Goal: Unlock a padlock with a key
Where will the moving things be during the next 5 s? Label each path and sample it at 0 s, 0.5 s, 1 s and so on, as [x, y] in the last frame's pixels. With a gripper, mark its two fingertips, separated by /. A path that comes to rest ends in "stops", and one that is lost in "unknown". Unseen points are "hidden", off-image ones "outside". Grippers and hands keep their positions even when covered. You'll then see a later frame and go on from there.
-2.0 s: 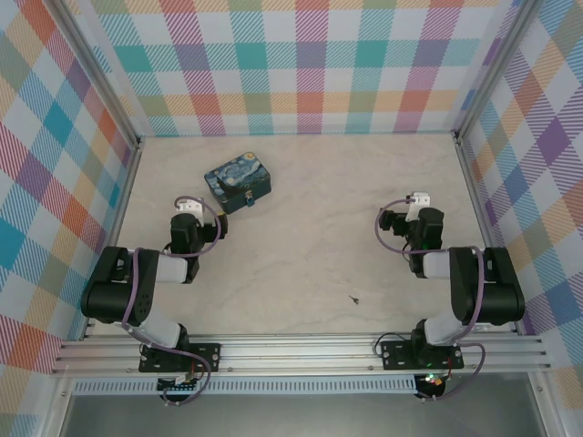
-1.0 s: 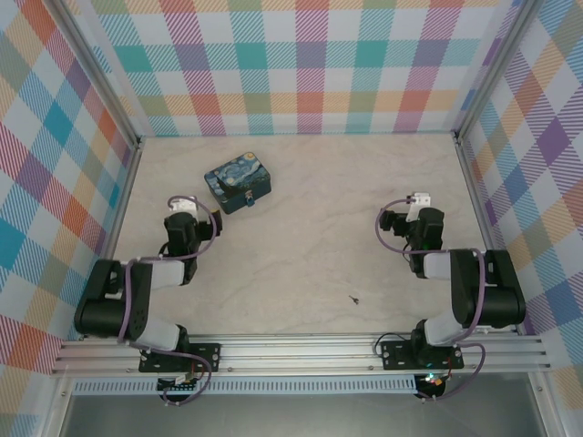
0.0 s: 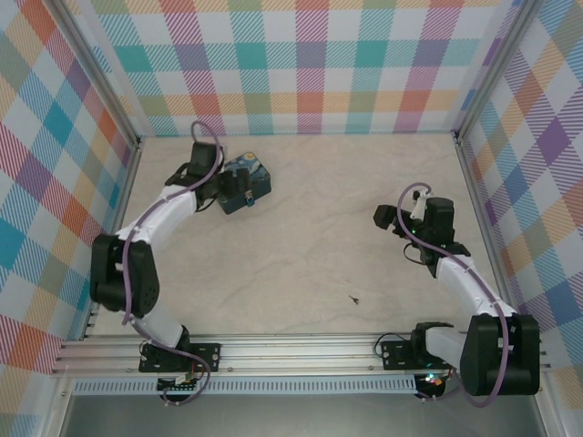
blue Starry Night tin box: [238, 183] [238, 183] [243, 185] [257, 189] [281, 202] [306, 209] [314, 207] stops
small blue padlock: [251, 201] [251, 201] [251, 201] hidden hidden hidden [298, 224] stops
robot's left gripper: [214, 179]/[244, 179] [253, 167]/[279, 174] [261, 173]/[286, 182] [272, 186]/[298, 198] [286, 211]/[312, 223] [311, 217]/[337, 230] [323, 199]/[349, 213] [285, 188]/[314, 200] [262, 185]/[294, 196] [256, 185]/[289, 195] [255, 183]/[288, 194]
robot's right gripper: [381, 208]/[407, 216] [378, 209]/[405, 217] [378, 210]/[405, 218] [378, 210]/[405, 218] [378, 214]/[405, 222] [378, 218]/[405, 227] [377, 218]/[403, 228] [361, 255]/[381, 260] [352, 298]/[367, 300] [350, 296]/[359, 298] [353, 297]/[356, 297]

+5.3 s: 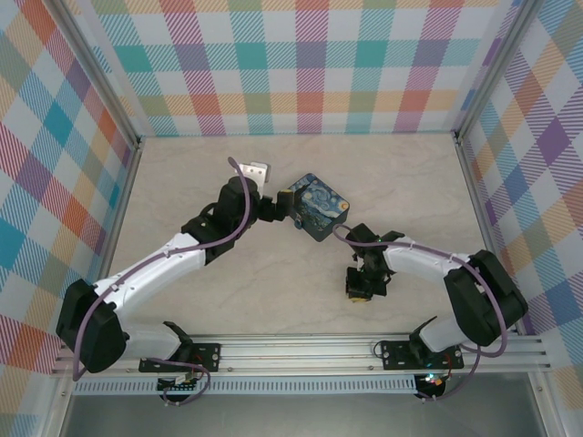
small metal key: hidden hidden [305, 212] [301, 211] [296, 210] [292, 209] [293, 211] [292, 211] [294, 212] hidden hidden
robot's left gripper: [252, 182]/[286, 192] [259, 196]/[290, 193] [286, 216]/[292, 198] [296, 219]/[293, 202] [296, 214]/[294, 202] [295, 210]/[294, 206] [295, 213]/[293, 204] [296, 213]/[295, 205] [297, 212]/[296, 207] [296, 210]/[296, 209] [294, 199]/[294, 199]
robot's right gripper: [354, 296]/[354, 296] [335, 255]/[335, 256] [316, 206]/[316, 206] [300, 200]/[300, 200] [293, 202]/[294, 203] [295, 200]/[296, 201] [296, 202]/[297, 202] [294, 205]/[294, 205] [296, 205]/[296, 205] [297, 208]/[297, 208] [319, 206]/[323, 208]

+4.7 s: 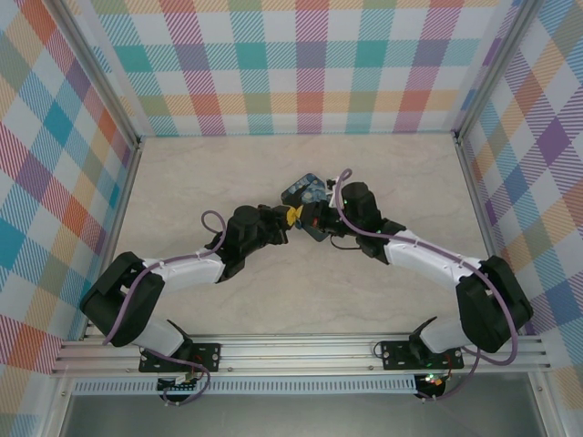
robot's left gripper: [296, 210]/[295, 209] [289, 171]/[289, 171] [298, 162]/[298, 162] [302, 161]/[303, 162] [302, 159]/[302, 159] [302, 159]/[303, 159] [300, 159]/[304, 159] [242, 154]/[263, 149] [263, 177]/[283, 169] [292, 181]/[309, 174] [287, 194]/[305, 187]
robot's right gripper: [298, 209]/[298, 209] [330, 196]/[336, 199] [321, 176]/[323, 173] [304, 177]/[303, 174] [302, 176]/[303, 174] [302, 175]/[302, 174] [302, 175]/[302, 175] [318, 196]/[318, 196] [357, 213]/[357, 213] [356, 212]/[356, 212] [346, 210]/[346, 210]

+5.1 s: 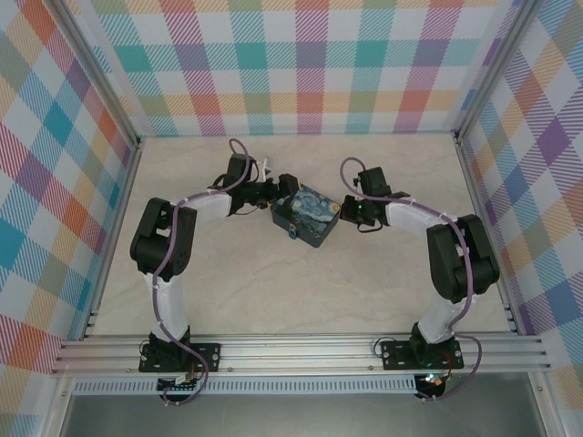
small blue padlock: [292, 234] [283, 237] [283, 237] [283, 237] [283, 237] hidden hidden hidden hidden hidden [312, 228]
robot's left gripper: [285, 195]/[303, 188] [246, 193]/[268, 186] [255, 226]/[271, 222] [271, 235]/[287, 237] [267, 234]/[285, 240] [274, 235]/[291, 243] [280, 231]/[293, 239] [289, 231]/[295, 235] [293, 235]/[298, 235] [305, 232]/[309, 229] [313, 229]/[316, 226]
robot's right gripper: [343, 211]/[343, 211] [343, 212]/[343, 213] [321, 215]/[322, 215] [318, 213]/[318, 213] [318, 212]/[318, 212] [325, 206]/[326, 206] [330, 209]/[330, 209] [336, 219]/[336, 219] [341, 239]/[342, 239] [329, 248]/[330, 248] [322, 247]/[323, 247]

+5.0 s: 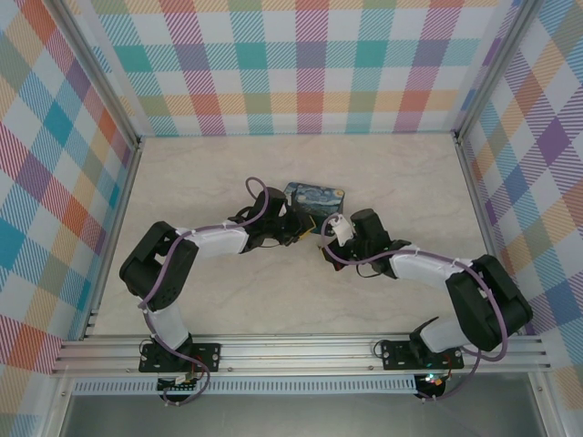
small blue padlock: [312, 228] [315, 229] [315, 229] [315, 229] [315, 227] [314, 225] [312, 223] [312, 234] [308, 243] stops
small metal key: [320, 247] [324, 241] [323, 236] [322, 234] [322, 232] [320, 229] [317, 226] [316, 236] [313, 247] stops
robot's left gripper: [313, 229]/[316, 226] [314, 229]/[318, 226] [315, 229]/[318, 226] [315, 229]/[318, 226] [315, 227]/[318, 224] [314, 225]/[317, 223] [313, 222]/[316, 219] [313, 233]/[316, 231] [302, 237]/[312, 228] [300, 241]/[308, 233] [307, 248]/[313, 241]
robot's right gripper: [322, 247]/[323, 247] [326, 240]/[326, 240] [326, 238]/[326, 237] [325, 234]/[325, 234] [324, 230]/[325, 230] [321, 227]/[322, 227] [317, 223]/[317, 223] [317, 236]/[318, 236] [314, 251]/[315, 251] stops

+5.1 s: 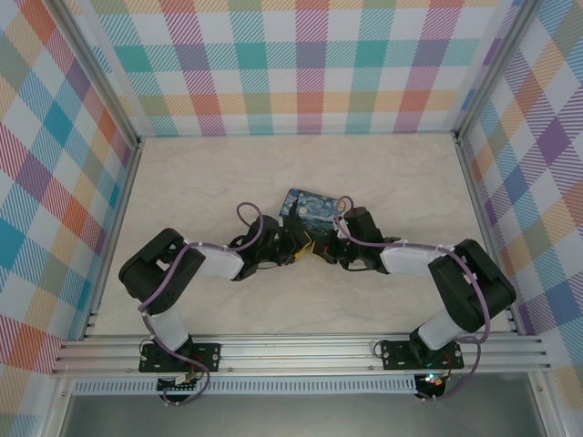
small blue padlock: [309, 244] [309, 243] [311, 239] [313, 235] [315, 232] [314, 231] [313, 229] hidden hidden hidden hidden
small metal key: [312, 249] [311, 248] [313, 244] [316, 240] [318, 236] [317, 235] hidden hidden hidden hidden hidden
robot's left gripper: [308, 247]/[313, 241] [311, 242]/[311, 241] [311, 239]/[311, 238] [313, 237]/[313, 236] [317, 231]/[317, 230] [316, 228]/[317, 228] [316, 228]/[317, 227] [316, 228]/[317, 227] [315, 226]/[315, 225] [314, 225]/[314, 224] [312, 231]/[312, 230]
robot's right gripper: [311, 248]/[311, 248] [310, 247]/[313, 249] [328, 239]/[338, 240] [328, 242]/[347, 225] [329, 254]/[341, 229] [323, 245]/[330, 230] [318, 236]/[323, 226] [318, 234]/[321, 229] [318, 231]/[319, 229] [317, 229]/[317, 229] [322, 243]/[335, 230]

